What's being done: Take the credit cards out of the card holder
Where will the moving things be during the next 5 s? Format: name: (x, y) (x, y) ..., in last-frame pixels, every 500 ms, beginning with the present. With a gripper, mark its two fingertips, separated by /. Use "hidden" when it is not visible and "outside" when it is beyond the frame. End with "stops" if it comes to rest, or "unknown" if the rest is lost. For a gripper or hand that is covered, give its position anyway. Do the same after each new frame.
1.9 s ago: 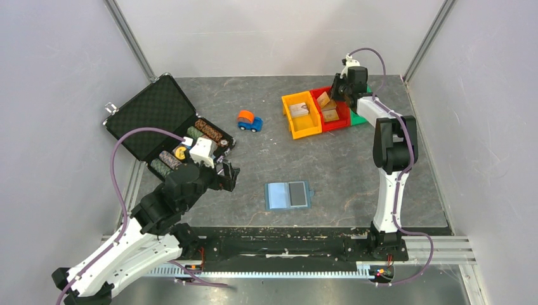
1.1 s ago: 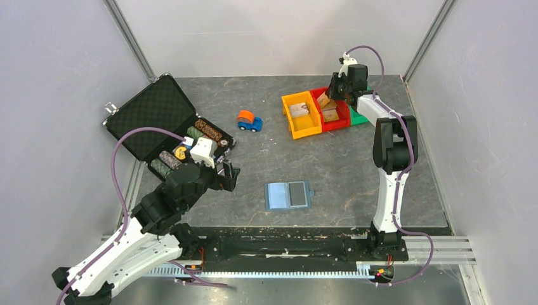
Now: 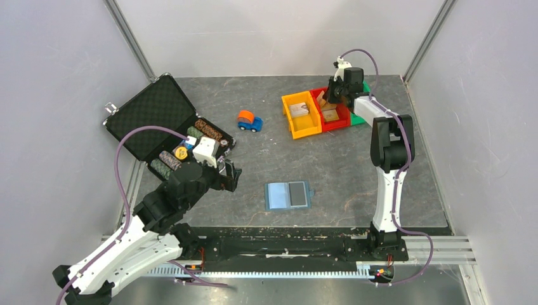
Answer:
robot's left gripper: (217, 162)/(240, 169) (217, 162)/(241, 169) (218, 162)/(241, 169) (218, 162)/(241, 169) (218, 162)/(241, 169) (219, 162)/(242, 169) (219, 163)/(242, 170) (228, 171)/(248, 179) (259, 192)/(270, 195) (277, 190)/(279, 190) (275, 197)/(277, 197)
robot's right gripper: (326, 97)/(326, 97) (328, 96)/(328, 96) (330, 95)/(330, 95) (332, 93)/(332, 93) (336, 92)/(337, 92) (336, 90)/(340, 90) (338, 86)/(343, 86) (327, 111)/(334, 111) (304, 187)/(310, 186) (296, 189)/(303, 187) (297, 192)/(305, 190)

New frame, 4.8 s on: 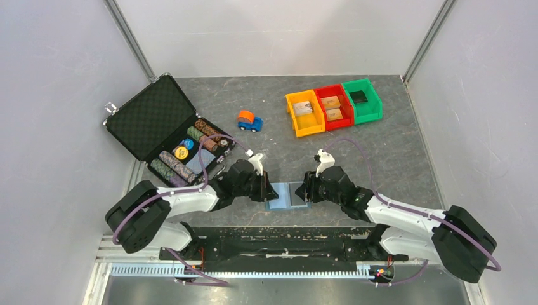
blue card holder: (288, 195) (287, 195) (285, 195) (282, 195) stops
black credit card: (298, 194) (297, 194) (294, 194) (291, 194) stops
robot's left gripper: (276, 195)/(278, 196) (275, 198)/(276, 198) (276, 200)/(277, 200) (276, 200)/(277, 200) (275, 200)/(277, 201) (274, 201)/(276, 202) (273, 201)/(275, 201) (260, 195)/(265, 195) (258, 199)/(262, 199) stops
robot's right gripper: (296, 191)/(304, 190) (298, 196)/(306, 194) (297, 196)/(302, 195) (293, 196)/(298, 194) (288, 195)/(293, 194) (287, 200)/(293, 198) (287, 196)/(293, 194) stops

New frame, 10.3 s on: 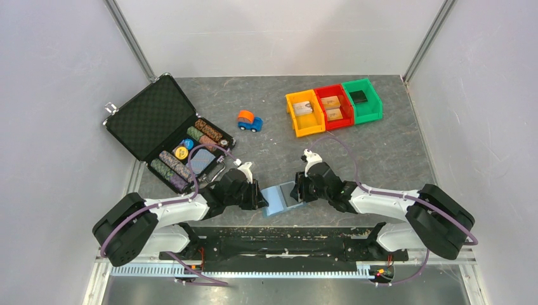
black credit card: (289, 195) (288, 195) (288, 195) (287, 193) (285, 193) (282, 194) (278, 197) (274, 199) (274, 199) (275, 200) (280, 197)
robot's right gripper: (291, 194)/(297, 192) (292, 194)/(298, 192) (289, 195)/(295, 193) (288, 194)/(293, 192) (282, 192)/(287, 191) (276, 202)/(280, 200) (277, 194)/(281, 192) (279, 193)/(283, 192) (278, 196)/(283, 194) (280, 197)/(281, 196) (287, 193)/(287, 193)

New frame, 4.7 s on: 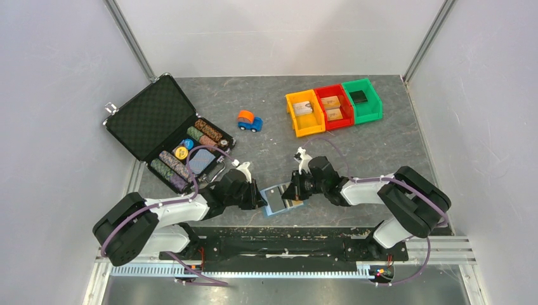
black credit card: (275, 200) (284, 195) (294, 184) (292, 193) (289, 196) (288, 192) (289, 176) (290, 164) (289, 162) (302, 148) (329, 122)
robot's left gripper: (264, 203)/(266, 203) (264, 203)/(266, 203) (262, 199)/(268, 199) (269, 182)/(280, 188) (280, 194)/(283, 197) (284, 194)/(284, 194) (282, 168)/(282, 168) (281, 161)/(281, 161) (279, 160)/(279, 160) (275, 163)/(279, 162) (256, 169)/(270, 169)
robot's right gripper: (282, 196)/(282, 196) (289, 194)/(289, 194) (299, 182)/(299, 182) (297, 190)/(297, 190) (294, 198)/(294, 198) (294, 192)/(295, 188) (298, 174)/(302, 171) (301, 169)/(303, 168) (302, 166)/(302, 166) (302, 162)/(302, 162) (324, 125)/(324, 125)

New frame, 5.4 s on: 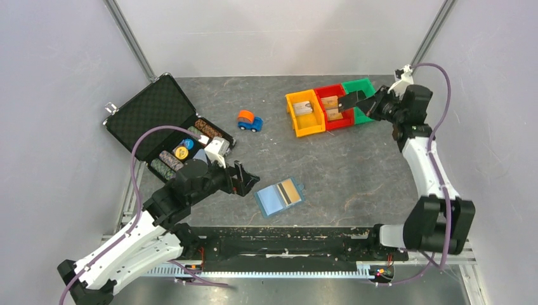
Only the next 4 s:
black credit card: (351, 101) (359, 90) (359, 91) (358, 92) (357, 92) (358, 94) stops
robot's left gripper: (239, 170)/(258, 177) (229, 170)/(250, 180) (224, 169)/(245, 178) (224, 169)/(246, 178) (225, 169)/(246, 178) (227, 170)/(249, 179) (228, 170)/(249, 179) (220, 170)/(242, 177) (221, 175)/(243, 181)
robot's right gripper: (357, 104)/(357, 104) (368, 88)/(368, 88) (368, 89)/(368, 89) (362, 94)/(362, 94) (362, 93)/(362, 93) (366, 90)/(366, 90) (368, 86)/(370, 88) (370, 82)/(374, 83) (322, 126)/(327, 126)

